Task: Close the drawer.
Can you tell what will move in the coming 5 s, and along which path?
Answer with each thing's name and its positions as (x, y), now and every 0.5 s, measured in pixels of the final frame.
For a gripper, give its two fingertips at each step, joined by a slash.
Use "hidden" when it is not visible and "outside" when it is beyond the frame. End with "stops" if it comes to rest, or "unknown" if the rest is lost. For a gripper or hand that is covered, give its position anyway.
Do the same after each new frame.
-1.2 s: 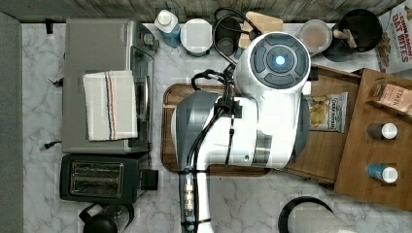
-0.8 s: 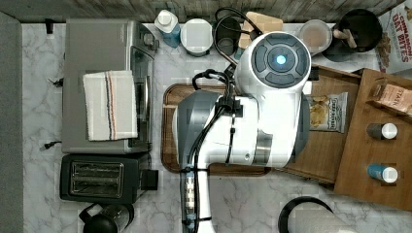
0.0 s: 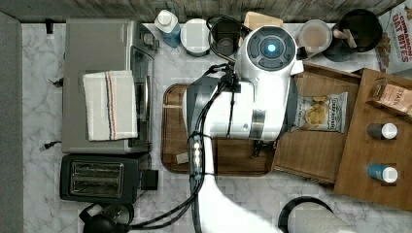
wooden drawer: (318, 124) (318, 124) (318, 124) (318, 124) (319, 124) (321, 124) (324, 125) (337, 128) (358, 132) (377, 136) (377, 136)
bag of potato chips: (319, 113) (319, 113) (319, 113) (319, 113) (320, 113) (323, 113) (325, 113) (335, 116) hidden hidden hidden
gripper: (251, 85)/(245, 82) (254, 86)/(249, 84) (254, 85)/(249, 83) (260, 88)/(255, 87) (269, 95)/(264, 93) (269, 97)/(265, 95) (267, 106)/(262, 104) (281, 105)/(276, 105) (306, 107)/(302, 106) (329, 113)/(324, 112) (329, 113)/(324, 112)

